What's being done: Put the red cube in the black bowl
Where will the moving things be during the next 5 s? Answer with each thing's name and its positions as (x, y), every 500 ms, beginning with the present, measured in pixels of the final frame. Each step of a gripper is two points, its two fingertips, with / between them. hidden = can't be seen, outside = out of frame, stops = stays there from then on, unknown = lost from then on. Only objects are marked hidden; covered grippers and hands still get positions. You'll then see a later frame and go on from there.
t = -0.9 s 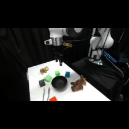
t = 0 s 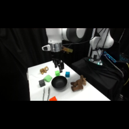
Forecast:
red cube: (53, 100) (53, 100) (53, 100) (53, 100) (53, 100) (53, 100) (53, 100) (53, 100) (53, 100) (53, 97) (53, 90)
gripper: (56, 67)/(61, 72) (52, 74)/(56, 81) (49, 82)/(53, 92) (50, 89)/(54, 100) (52, 94)/(56, 104) (51, 95)/(55, 106) (51, 96)/(55, 107) (51, 98)/(54, 107) (51, 100)/(53, 106) (51, 96)/(52, 102) (51, 89)/(52, 94)

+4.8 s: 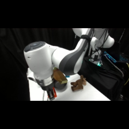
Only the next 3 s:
red cube: (52, 93) (55, 85) (58, 78) (59, 78) (60, 78) (60, 81) (59, 84)
gripper: (50, 92)/(52, 98) (53, 83)/(55, 88) (56, 76)/(57, 80) (57, 75)/(58, 79) (59, 77)/(60, 80) (58, 76)/(61, 82) (58, 74)/(60, 80)

